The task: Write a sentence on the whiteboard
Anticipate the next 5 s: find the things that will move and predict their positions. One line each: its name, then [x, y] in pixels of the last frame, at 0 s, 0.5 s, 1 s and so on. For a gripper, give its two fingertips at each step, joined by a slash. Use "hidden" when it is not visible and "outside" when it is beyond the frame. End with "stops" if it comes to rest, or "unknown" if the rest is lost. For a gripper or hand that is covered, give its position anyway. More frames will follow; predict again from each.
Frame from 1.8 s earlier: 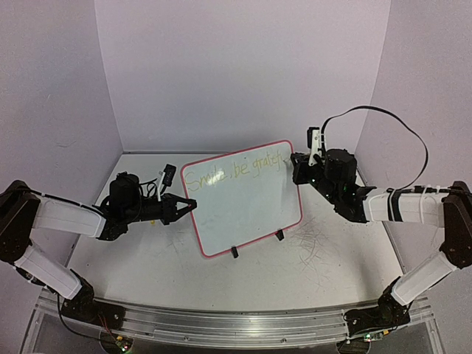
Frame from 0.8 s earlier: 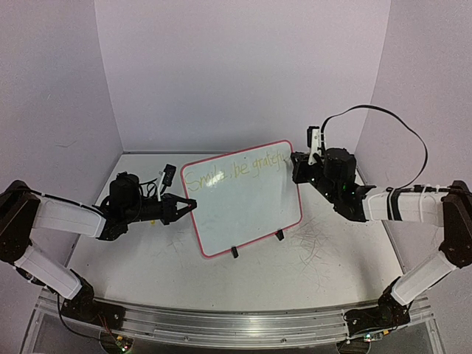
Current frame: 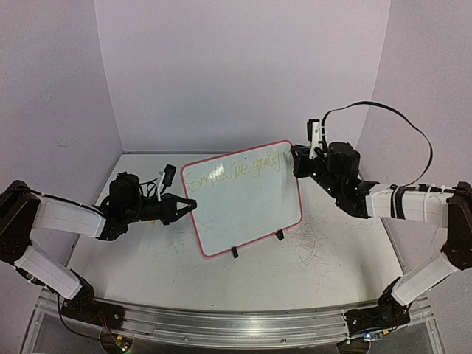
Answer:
white marker with yellow ink: [302, 150] [301, 145] [302, 151] [303, 155] [308, 155] [315, 152] [315, 154] [309, 156] stops
robot's right gripper: [293, 147]/[295, 147] [293, 142]/[295, 142] [294, 148]/[296, 148] [294, 154]/[296, 154] [297, 154]/[299, 154] [313, 142]/[316, 142] [305, 156]/[307, 156] [299, 153]/[301, 153] stops

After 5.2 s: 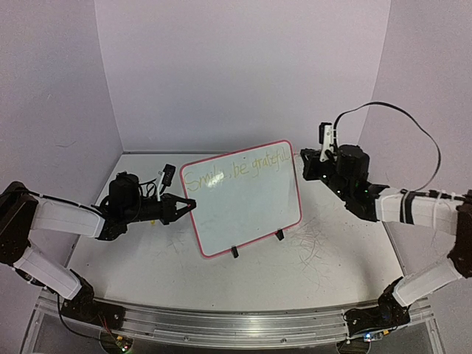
white marker with yellow ink: [311, 153] [347, 145] [338, 152] [328, 160] [323, 163] [315, 167] [277, 169] [217, 171] [182, 173] [167, 173] [167, 174]
yellow marker cap: [153, 220] [153, 220] [153, 220] [153, 220] [153, 220] [153, 217] [139, 170] [142, 162] [144, 165] stops
robot's left gripper: [193, 203]/[194, 204] [182, 195]/[190, 198] [153, 205]/[168, 200] [146, 214]/[162, 210] [150, 218]/[159, 217] [151, 218]/[154, 218] [137, 168]/[139, 166] [141, 160]/[142, 157] [143, 166]/[143, 163] stops
robot's right gripper: [304, 151]/[306, 151] [341, 141]/[343, 141] [324, 155]/[326, 155] [317, 160]/[319, 160] [315, 162]/[317, 162] [310, 167]/[312, 166] [268, 168]/[269, 167] [168, 168]/[169, 165] [153, 167]/[156, 164] stops

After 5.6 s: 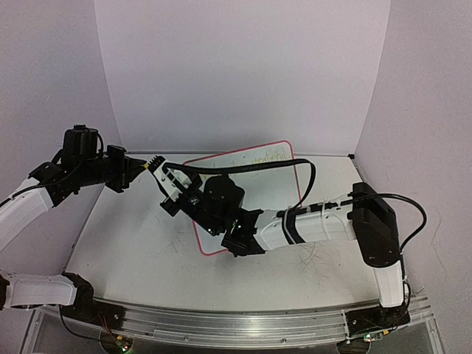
white marker with yellow ink: [167, 175] [163, 173] [151, 164] [149, 142] [182, 137] [244, 156] [295, 194] [309, 265] [313, 268] [304, 260] [304, 260]
yellow marker cap: [145, 165] [145, 165] [137, 156] [136, 133] [167, 133] [230, 158] [283, 200] [302, 272] [306, 278] [299, 272] [299, 272]
robot's left gripper: [145, 167]/[145, 163] [145, 166]/[145, 162] [138, 159]/[138, 155] [138, 135]/[138, 132] [166, 151]/[167, 143] [155, 155]/[165, 129] [165, 149]/[186, 132] [161, 147]/[183, 131] [158, 142]/[181, 130] [132, 116]/[154, 102] [97, 87]/[120, 68]
robot's right gripper: [153, 172]/[155, 169] [152, 171]/[154, 169] [141, 161]/[144, 159] [141, 136]/[143, 135] [171, 134]/[173, 133] [258, 119]/[260, 118] [303, 209]/[304, 210] [308, 256]/[310, 258] [310, 264]/[313, 266] [324, 221]/[335, 230] [425, 104]/[440, 123]

